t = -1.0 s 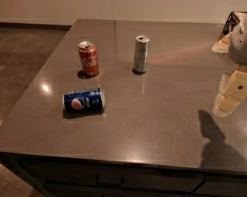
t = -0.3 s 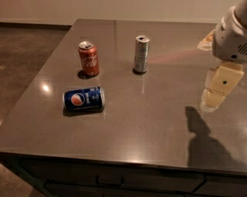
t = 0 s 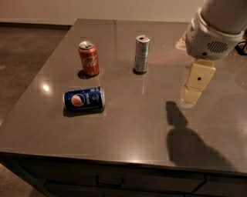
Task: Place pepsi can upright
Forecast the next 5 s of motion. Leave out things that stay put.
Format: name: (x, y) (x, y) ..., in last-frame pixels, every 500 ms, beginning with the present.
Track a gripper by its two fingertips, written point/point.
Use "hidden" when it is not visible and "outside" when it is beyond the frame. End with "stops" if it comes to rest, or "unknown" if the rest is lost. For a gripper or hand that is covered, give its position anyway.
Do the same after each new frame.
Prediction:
blue pepsi can: (84, 99) (84, 101) (84, 98) (84, 98) (84, 98) (84, 99) (84, 101) (83, 100) (83, 98) (92, 88) (102, 82)
robot gripper: (186, 105)/(177, 46) (154, 107)/(147, 52) (128, 115)/(123, 62) (114, 117)/(110, 64) (100, 120)/(97, 67) (88, 121)/(86, 69) (80, 122)/(78, 71) (76, 116)/(75, 84) (73, 110)/(73, 89) (81, 99)/(82, 78) (90, 88)/(91, 69)

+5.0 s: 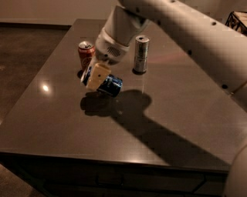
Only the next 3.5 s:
blue pepsi can: (102, 82) (104, 79) (103, 79) (102, 82) (101, 87) (101, 91) (101, 93) (101, 95)
robot gripper: (90, 88)/(91, 69) (91, 83)/(93, 65) (90, 81)/(93, 63) (91, 85)/(93, 65) (91, 89)/(94, 68) (92, 93)/(95, 72) (92, 96)/(95, 73) (93, 98)/(95, 75)

